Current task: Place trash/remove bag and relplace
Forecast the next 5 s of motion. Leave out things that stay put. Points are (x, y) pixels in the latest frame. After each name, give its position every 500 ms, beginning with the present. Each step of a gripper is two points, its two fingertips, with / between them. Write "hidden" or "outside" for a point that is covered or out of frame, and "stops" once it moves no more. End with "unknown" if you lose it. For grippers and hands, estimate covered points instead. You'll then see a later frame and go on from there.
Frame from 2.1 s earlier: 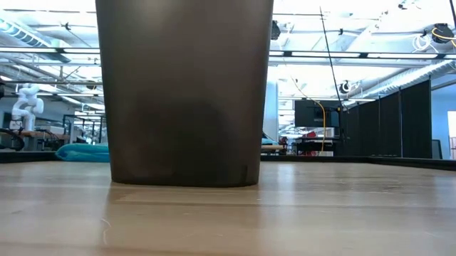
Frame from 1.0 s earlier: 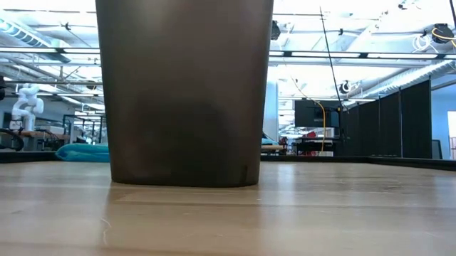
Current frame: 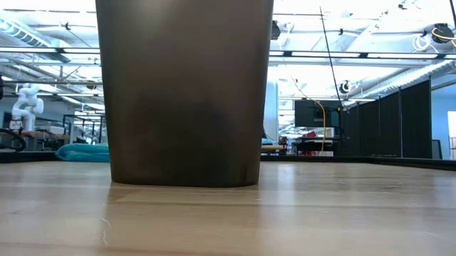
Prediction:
right gripper: outside outside outside (246, 28)/(256, 32) outside outside (242, 31)/(253, 34) (245, 27)/(255, 31) (247, 21)/(257, 26) (239, 6)/(246, 9) outside

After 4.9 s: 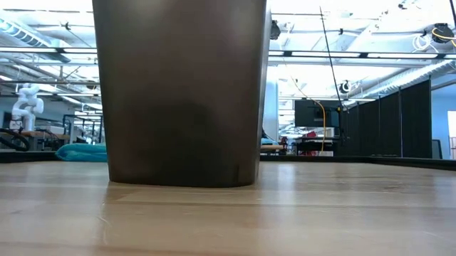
pink trash bag with blue drawstring: hidden hidden hidden hidden hidden hidden (275, 3) (297, 18) (314, 56) (335, 93) (364, 118)
right gripper: outside outside outside (242, 11)/(248, 13) outside outside outside outside outside (334, 29)/(338, 32) (338, 69)/(342, 75)

